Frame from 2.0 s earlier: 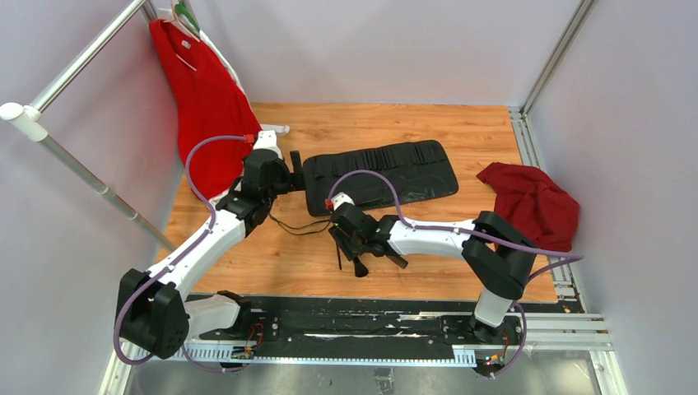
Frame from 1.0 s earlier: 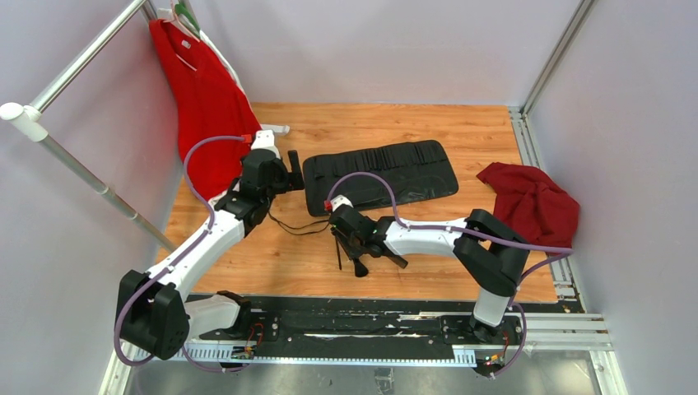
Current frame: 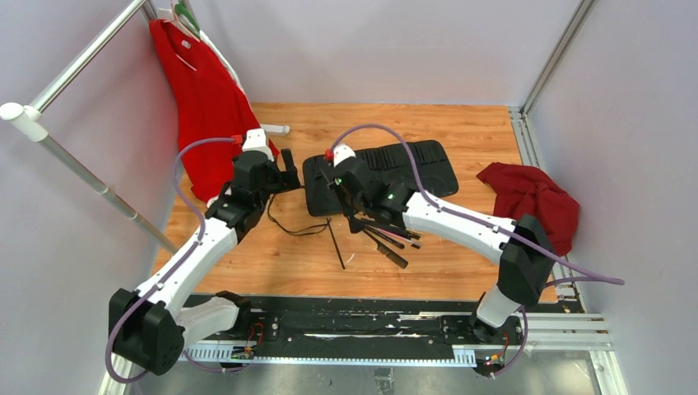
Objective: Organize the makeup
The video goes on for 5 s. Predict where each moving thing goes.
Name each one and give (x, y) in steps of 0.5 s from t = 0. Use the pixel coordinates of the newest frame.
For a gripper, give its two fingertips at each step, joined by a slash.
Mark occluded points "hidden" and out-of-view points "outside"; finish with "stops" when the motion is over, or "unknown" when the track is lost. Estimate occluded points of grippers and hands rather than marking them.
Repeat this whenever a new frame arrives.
large black powder brush: (339, 201) (330, 184) (325, 183) (333, 191) (334, 194) (333, 194) (330, 193) (329, 191) (329, 187) stops
robot's left gripper: (264, 173)/(295, 168) (253, 174)/(285, 168) (254, 176)/(285, 170) (255, 176)/(287, 171) (254, 177)/(286, 171) (255, 177)/(286, 171) (255, 177)/(286, 171) (255, 177)/(286, 172) (256, 177)/(287, 171) (267, 176)/(296, 170) (280, 179)/(307, 174)
robot's right gripper: (341, 201)/(342, 201) (328, 185)/(329, 185) (325, 188)/(326, 188) (332, 197)/(333, 197) (334, 201)/(335, 201) (333, 202)/(334, 202) (330, 200)/(331, 200) (327, 196)/(328, 196) stops

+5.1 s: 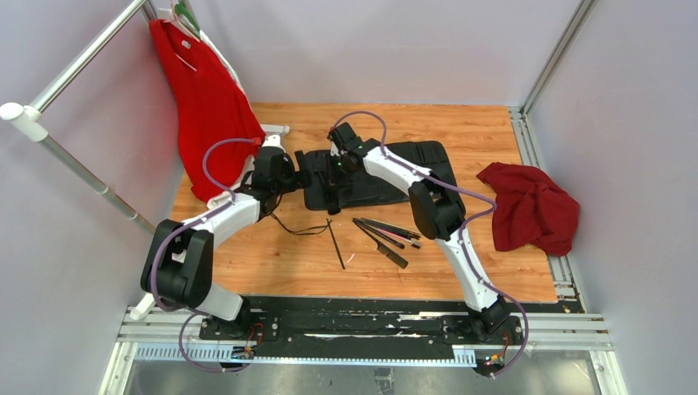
robot's left gripper: (283, 180)/(310, 174) (285, 162)/(312, 156) (285, 182)/(312, 178) (280, 187)/(309, 187) (277, 188)/(306, 189) (280, 192)/(309, 192) (283, 194)/(311, 195) stops
robot's right gripper: (327, 191)/(328, 191) (327, 191)/(328, 191) (327, 190)/(328, 190) (327, 190)/(328, 190) (328, 190)/(329, 190) (330, 189)/(331, 189) (330, 189)/(331, 189) (328, 189)/(329, 189) (323, 186)/(324, 186) (319, 182)/(320, 183) (317, 179)/(318, 179)

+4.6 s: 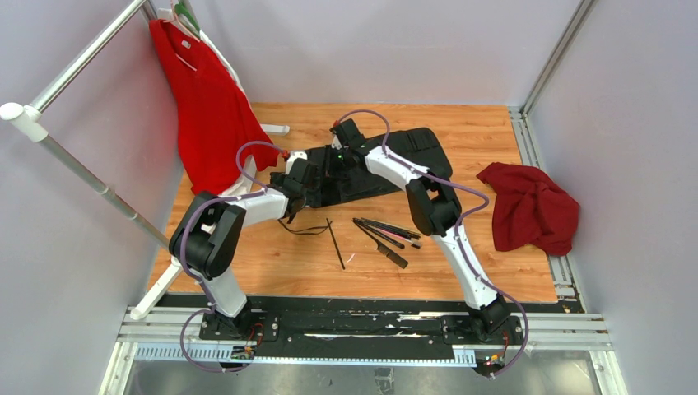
black roll-up brush case: (375, 168) (375, 167) (374, 166) (374, 166) (373, 165) (371, 165) (371, 169) (371, 174) (366, 182) (361, 189) (360, 193)
large black powder brush: (329, 176) (329, 175) (328, 175) (328, 175) (327, 175) (325, 176) (325, 180) (324, 185) (319, 194) (312, 206) (310, 211)
robot's left gripper: (283, 199)/(311, 197) (283, 199)/(311, 197) (283, 199)/(311, 197) (283, 200)/(312, 197) (283, 200)/(311, 198) (279, 203)/(308, 201) (271, 190)/(301, 187) (281, 178)/(311, 176) (294, 172)/(323, 171) stops
robot's right gripper: (319, 182)/(320, 182) (317, 178)/(318, 178) (315, 174)/(320, 175) (325, 165)/(333, 165) (348, 152)/(356, 153) (354, 151)/(363, 152) (354, 155)/(363, 156) (355, 162)/(364, 162) (348, 172)/(358, 172) (340, 180)/(350, 179) (336, 183)/(345, 182)

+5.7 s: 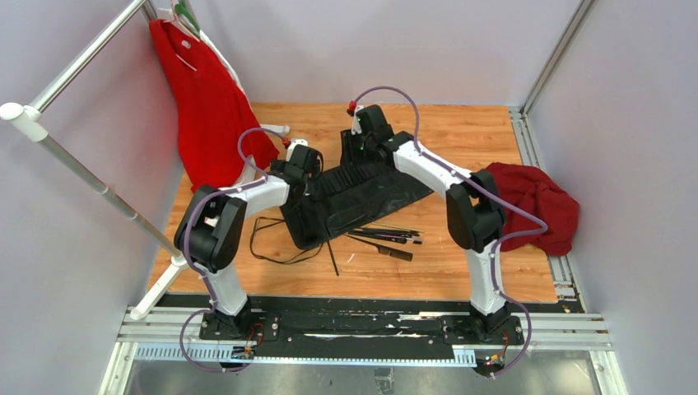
robot's right gripper: (341, 163)/(351, 161) (369, 164)/(383, 160) (389, 186)/(404, 182) (393, 194)/(408, 190) (379, 219)/(393, 211) (350, 255)/(361, 244) (333, 254)/(344, 245) (327, 253)/(337, 245) (324, 255)/(333, 249) (327, 259)/(335, 254) (328, 258)/(333, 256)

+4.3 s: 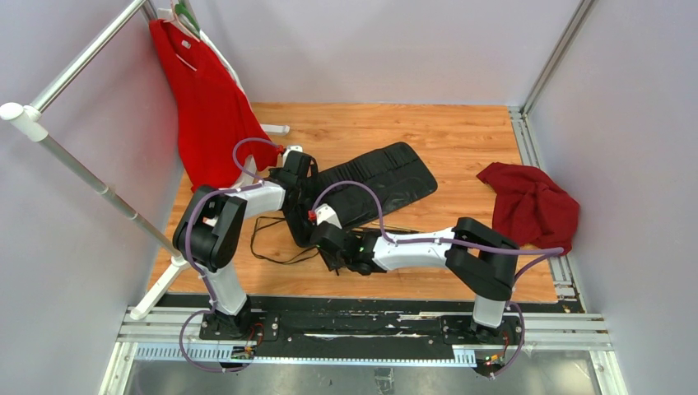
thin black makeup brush: (330, 252) (335, 253) (340, 253) (345, 254) (345, 242) (342, 222) (340, 213) (337, 209) (335, 206) stops
robot's right gripper: (326, 257)/(334, 252) (327, 260)/(334, 256) (330, 257)/(332, 256) (344, 259)/(345, 259) (361, 253)/(362, 252) (362, 232)/(363, 231) (350, 216)/(350, 216) (346, 215)/(347, 215) (346, 215)/(346, 215) (343, 216)/(343, 216) (340, 214)/(340, 214)

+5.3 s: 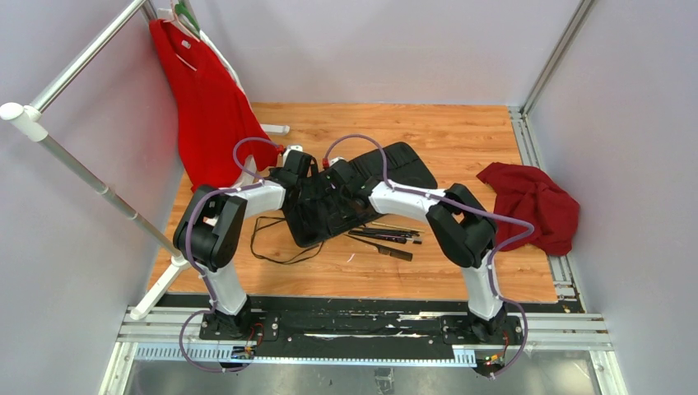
robot's right gripper: (343, 210)/(343, 210) (339, 199)/(347, 194) (345, 201)/(353, 197) (349, 212)/(356, 208) (352, 213)/(353, 212) (345, 211)/(346, 211) (334, 201)/(335, 201) (330, 201)/(336, 199) (337, 203)/(347, 199) (364, 206)/(377, 198) (382, 229)/(395, 220)

